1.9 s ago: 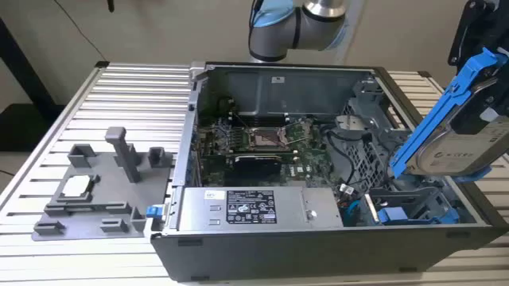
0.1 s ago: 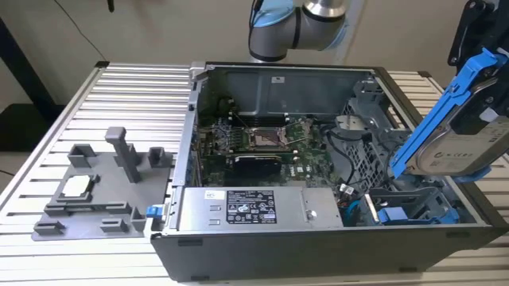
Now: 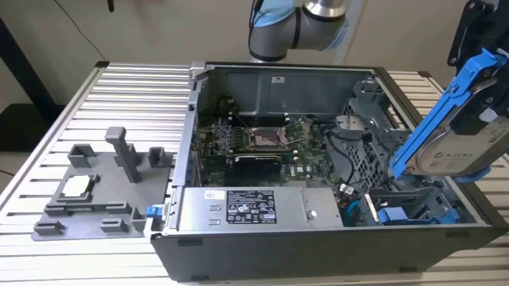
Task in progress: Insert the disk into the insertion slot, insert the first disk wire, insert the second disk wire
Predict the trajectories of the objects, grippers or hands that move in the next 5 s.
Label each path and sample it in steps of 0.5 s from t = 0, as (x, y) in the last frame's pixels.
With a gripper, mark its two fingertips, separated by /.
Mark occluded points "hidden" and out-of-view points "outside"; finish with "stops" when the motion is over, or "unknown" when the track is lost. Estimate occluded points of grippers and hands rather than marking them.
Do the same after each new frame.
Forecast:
hard disk in blue caddy: (476, 124) (474, 128) (471, 134) (469, 139) (465, 145) (461, 151) (457, 154) (453, 157) (448, 160) (445, 164) (443, 165)
gripper: (449, 117)/(462, 132) (446, 120)/(460, 135) (443, 127)/(456, 142) (442, 132)/(454, 147) (437, 138)/(449, 153) (432, 143)/(444, 158) (428, 146)/(439, 161) (426, 147)/(436, 162) (422, 149)/(432, 164) (419, 153)/(429, 167) (418, 155)/(427, 169)

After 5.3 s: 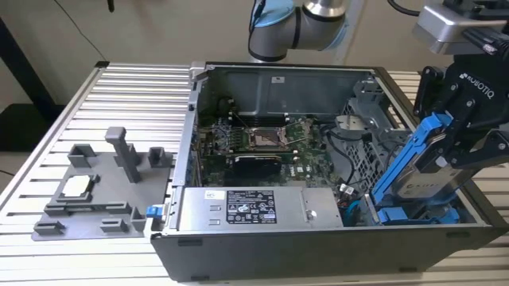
hard disk in blue caddy: (442, 166) (440, 168) (438, 171) (435, 175) (432, 179) (429, 183) (427, 186) (425, 188) (425, 188) (418, 194) (409, 202)
gripper: (417, 155)/(427, 170) (415, 157)/(425, 171) (412, 160)/(422, 174) (409, 164)/(418, 178) (406, 168)/(414, 182) (403, 172)/(411, 186) (400, 176)/(408, 190) (399, 177)/(406, 191) (398, 177)/(406, 191) (397, 173)/(407, 192) (400, 169)/(411, 188)

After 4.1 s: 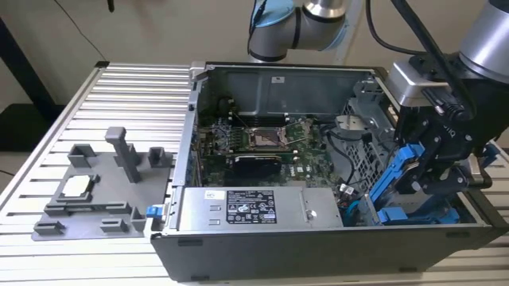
hard disk in blue caddy: (425, 188) (416, 195) (407, 203) (400, 210) stops
gripper: (398, 176)/(406, 191) (397, 173)/(407, 192) (401, 167)/(413, 186) (406, 162)/(418, 181) (416, 162)/(429, 181) (431, 161)/(444, 180) (446, 161)/(460, 180) (452, 159)/(466, 177) (446, 154)/(460, 171) stops

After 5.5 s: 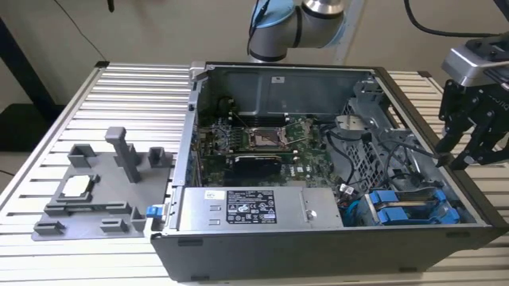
gripper: (443, 150)/(456, 166) (440, 148)/(454, 164) (440, 148)/(454, 164) (441, 151)/(451, 162) (443, 153)/(449, 161) (442, 153)/(449, 161) (444, 155)/(448, 159) stops

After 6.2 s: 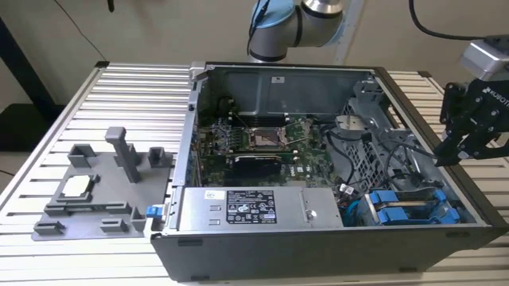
black disk cable: (404, 149) (404, 149) (402, 149) (397, 150) (390, 153) (387, 155) (386, 156) (388, 156) (389, 157) stops
gripper: (441, 154)/(448, 162) (441, 154)/(449, 162) (442, 156)/(447, 160) (431, 157)/(435, 162) (420, 158)/(424, 162) (414, 159)/(418, 164) (417, 164)/(420, 169) (417, 173)/(420, 179) (417, 176)/(421, 181) (422, 177)/(426, 182) (425, 180)/(429, 185)

